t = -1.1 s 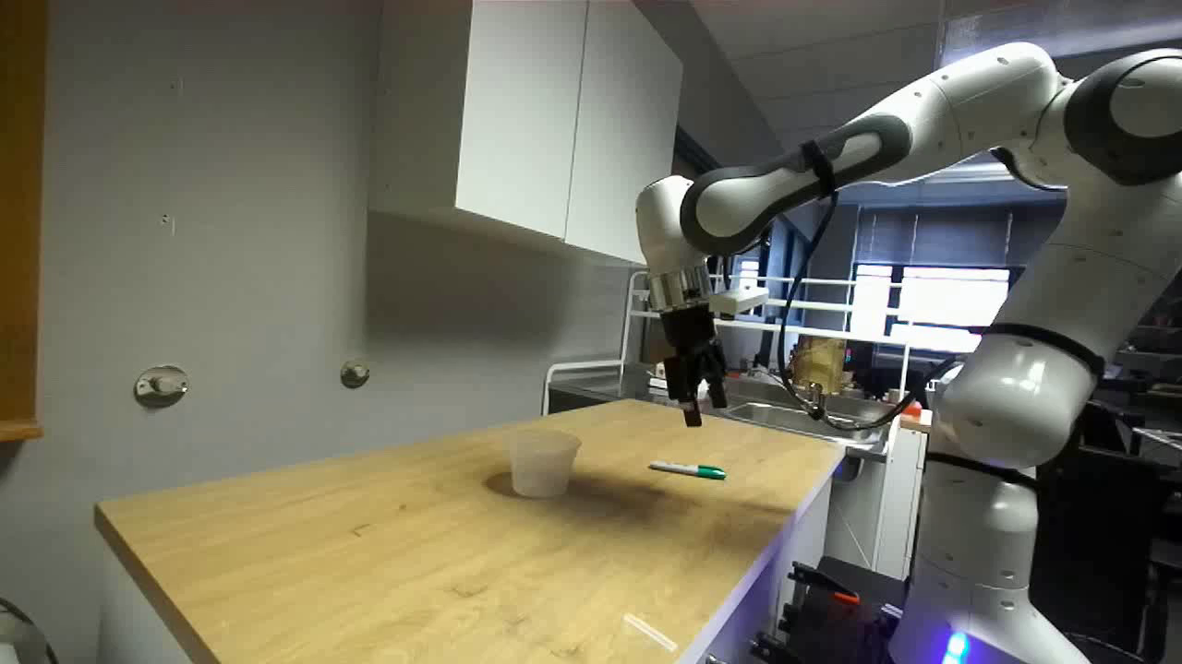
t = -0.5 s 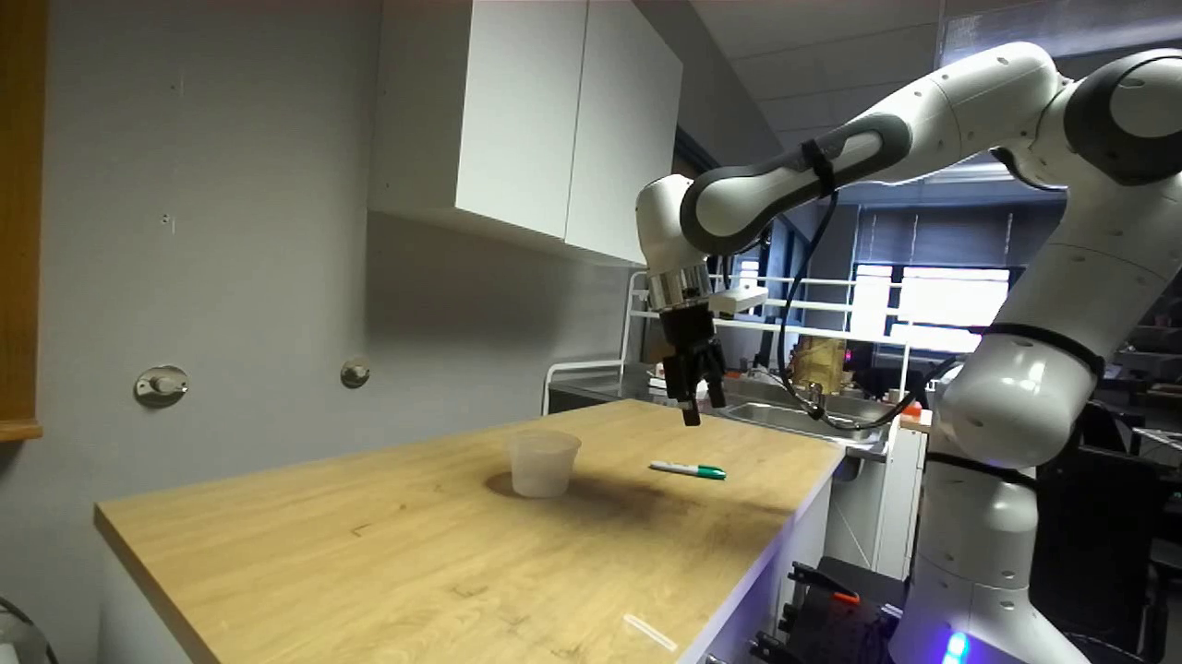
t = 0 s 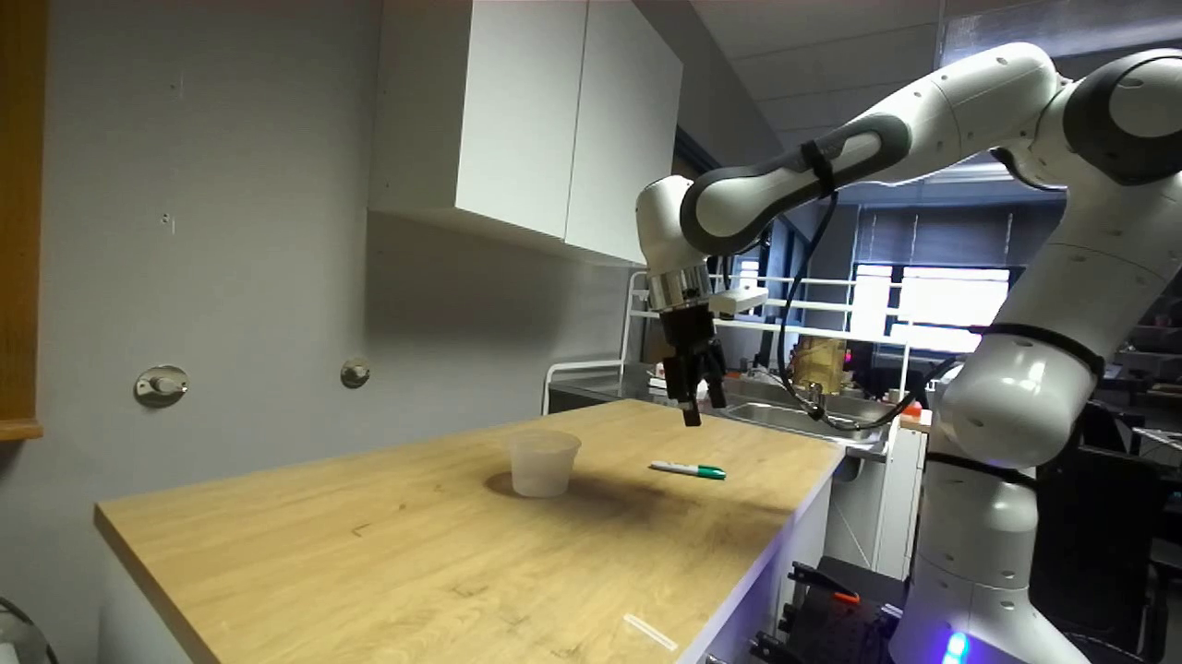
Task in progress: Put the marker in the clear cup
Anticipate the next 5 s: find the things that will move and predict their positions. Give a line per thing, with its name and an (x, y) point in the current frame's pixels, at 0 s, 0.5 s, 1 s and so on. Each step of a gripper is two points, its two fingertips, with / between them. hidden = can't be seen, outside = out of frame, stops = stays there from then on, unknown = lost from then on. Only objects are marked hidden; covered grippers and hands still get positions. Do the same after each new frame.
white marker with green cap: (687, 470) (687, 470) (687, 470) (687, 470) (687, 470) (687, 470) (686, 469) (685, 467) (657, 443) (625, 415) (594, 400)
gripper: (717, 405)/(694, 422) (718, 411)/(693, 427) (706, 420)/(687, 432) (707, 437)/(697, 446) (702, 455)/(697, 463) (698, 464)/(693, 472) (696, 469)/(694, 472) (693, 468)/(691, 471) (669, 441)/(661, 443) (632, 409)/(619, 410) (603, 388)/(588, 388)

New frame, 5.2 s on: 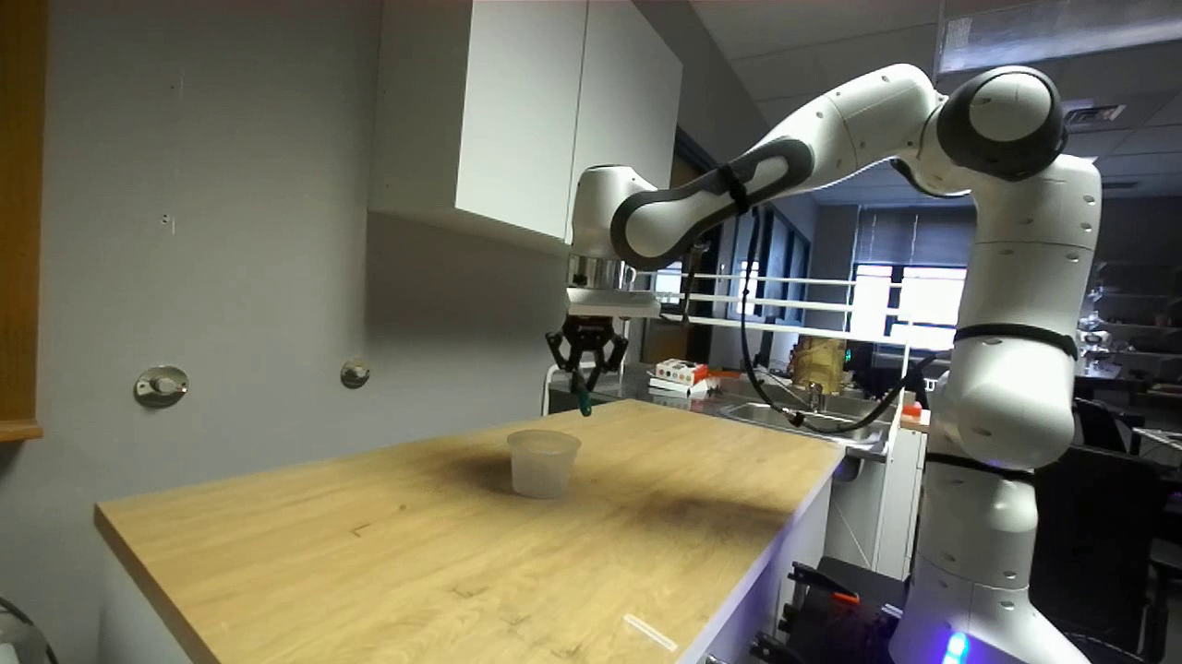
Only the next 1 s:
white marker with green cap: (582, 395) (558, 430) (537, 461)
gripper: (590, 388)/(575, 388) (562, 406)/(546, 407) (559, 426)/(525, 430)

